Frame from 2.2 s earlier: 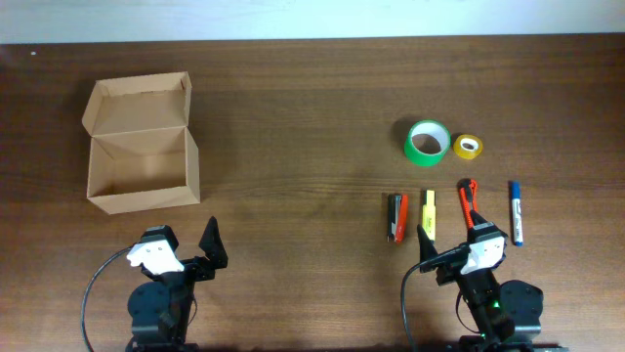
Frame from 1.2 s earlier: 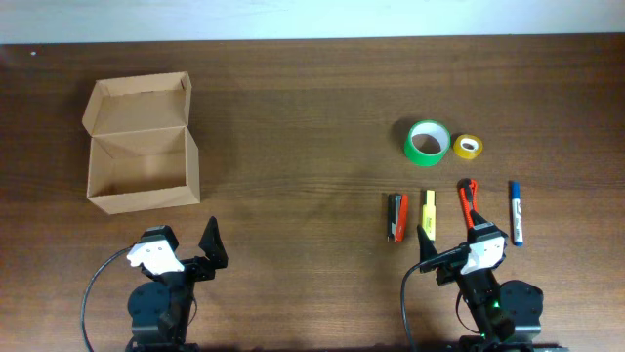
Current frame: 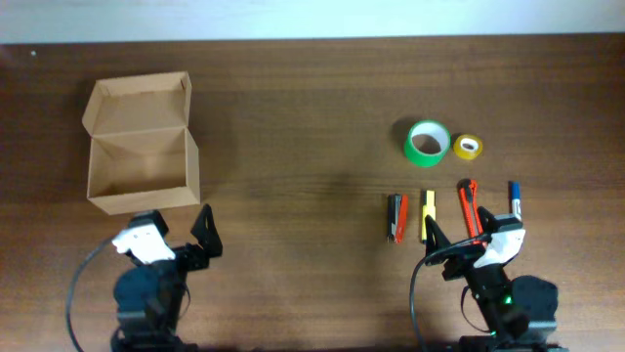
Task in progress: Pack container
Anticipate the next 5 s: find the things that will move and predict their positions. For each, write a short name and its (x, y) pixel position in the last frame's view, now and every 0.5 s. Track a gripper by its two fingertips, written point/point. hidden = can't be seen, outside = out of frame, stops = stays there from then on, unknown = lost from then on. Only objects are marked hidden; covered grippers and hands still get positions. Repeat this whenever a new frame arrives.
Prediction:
open cardboard box: (142, 144) (142, 144) (142, 144) (142, 144) (143, 142) (161, 101) (227, 66) (298, 100) (309, 110) (310, 124) (310, 125)
robot's left gripper: (159, 218)/(206, 206) (106, 146)/(169, 141) (122, 138)/(177, 134) (175, 160)/(212, 155) (194, 170)/(202, 169) (214, 137)/(214, 137) (291, 92)/(291, 92) (341, 141)/(341, 141) (361, 152)/(361, 152) (339, 154)/(363, 154) (334, 103)/(362, 103)
robot's right gripper: (429, 217)/(476, 209) (465, 110)/(519, 112) (591, 142)/outside (606, 137)/outside (606, 136)/outside (606, 137)/outside (602, 141)/outside (597, 139)/outside stops

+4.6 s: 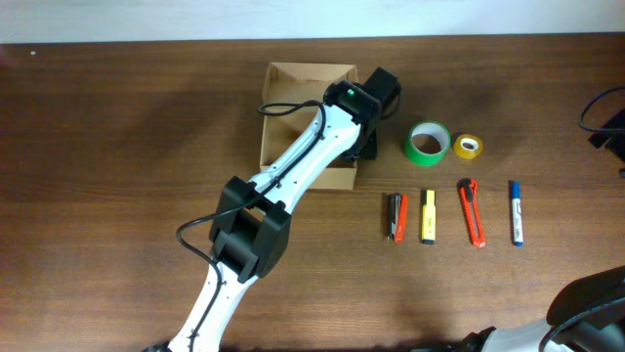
green tape roll: (427, 143) (427, 143) (427, 143) (427, 143) (427, 143) (427, 143) (423, 146) (385, 115) (339, 75) (315, 94) (309, 145)
robot's left gripper: (334, 152)/(361, 151) (326, 84)/(356, 83) (125, 52)/(160, 41) (78, 83)/(129, 66) (82, 89)/(132, 72) stops
robot's right gripper: (595, 138)/outside (599, 130)/outside (502, 117)/(531, 128) (445, 96)/(475, 99) (437, 132)/(463, 134) (434, 134)/(454, 135) (440, 148)/(441, 148) (457, 74)/(457, 74) (345, 41)/(345, 41) (342, 93)/(342, 93) (326, 136)/(326, 135)

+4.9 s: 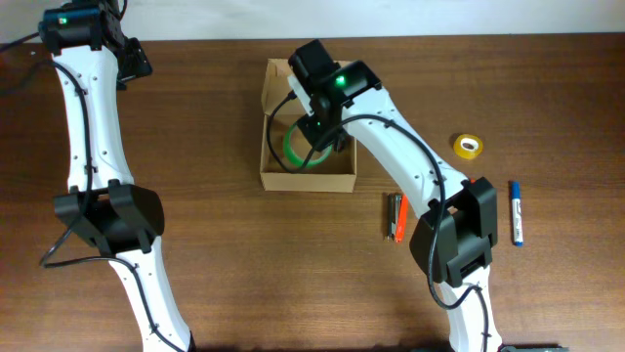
green tape roll: (308, 145) (321, 148) (328, 150) stops
small yellow tape roll: (468, 147) (468, 147) (468, 147) (468, 147) (468, 147) (468, 147) (468, 147) (468, 147) (473, 149) (443, 130) (431, 122)
robot's right gripper: (325, 133)/(325, 133) (342, 137)/(342, 136) (339, 143)/(344, 139) (333, 147)/(350, 135) (350, 92)/(350, 92) (525, 143)/(526, 143) (473, 149)/(497, 155) (472, 140)/(496, 147) (482, 151)/(484, 152) (488, 126)/(488, 126) (454, 116)/(454, 116)

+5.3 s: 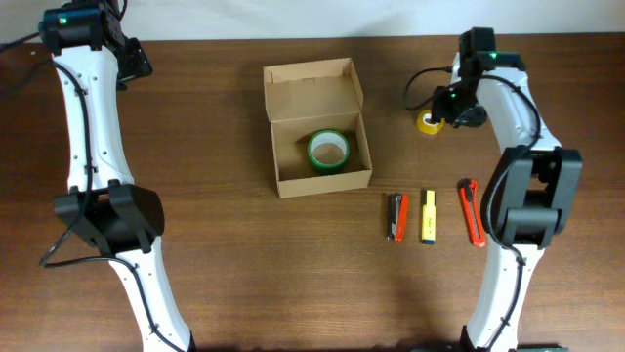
small yellow tape roll: (431, 122) (431, 122) (431, 122) (433, 122) (436, 122) (438, 114) (445, 93) (383, 91) (327, 131) (327, 154) (326, 157)
robot's right gripper: (433, 118)/(456, 121) (422, 120)/(445, 124) (434, 116)/(458, 120) (439, 124)/(448, 125) (445, 121)/(446, 121) (446, 122)/(446, 122) (449, 104)/(449, 104) (357, 89)/(357, 89) (331, 113)/(331, 113) (336, 138)/(336, 138) (454, 102)/(498, 96)

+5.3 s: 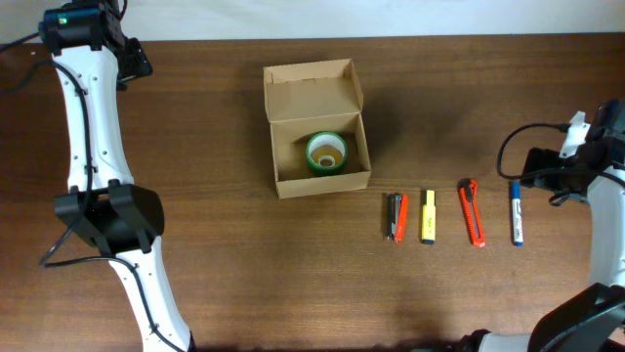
red and black stapler: (396, 217) (396, 217) (396, 217) (396, 217) (396, 201) (401, 124) (354, 127) (318, 153) (311, 175) (311, 174) hidden
robot's right gripper: (524, 174)/(568, 186) (407, 201)/(447, 207) (384, 209)/(414, 219) (387, 220)/(404, 223) (389, 203)/(394, 203) (431, 77)/(437, 75) (334, 148)/(335, 143) (326, 161)/(326, 155) (316, 182)/(316, 177) (312, 185)/(313, 172) (316, 174)/(316, 173)

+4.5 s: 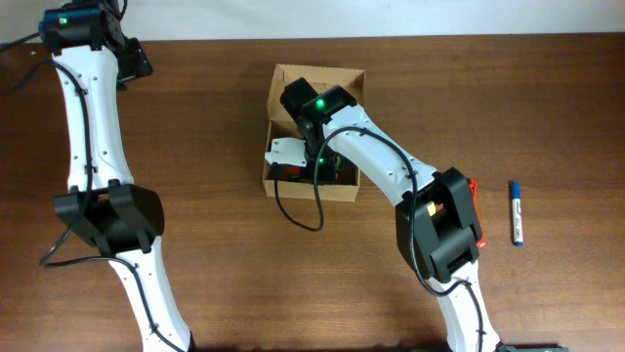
yellow highlighter: (428, 217) (428, 217) hidden hidden (428, 217) (428, 216) (430, 161) (420, 65) (352, 136) (311, 180) (312, 185)
robot's right gripper: (312, 185)/(313, 172) (316, 174)/(316, 173) (357, 103)/(357, 103) (455, 206)/(473, 208) (418, 212)/(440, 217) (421, 215)/(435, 218) (426, 184)/(428, 184) (385, 66)/(387, 64) (308, 164)/(309, 162) (311, 184)/(311, 182) (311, 188)/(314, 176)

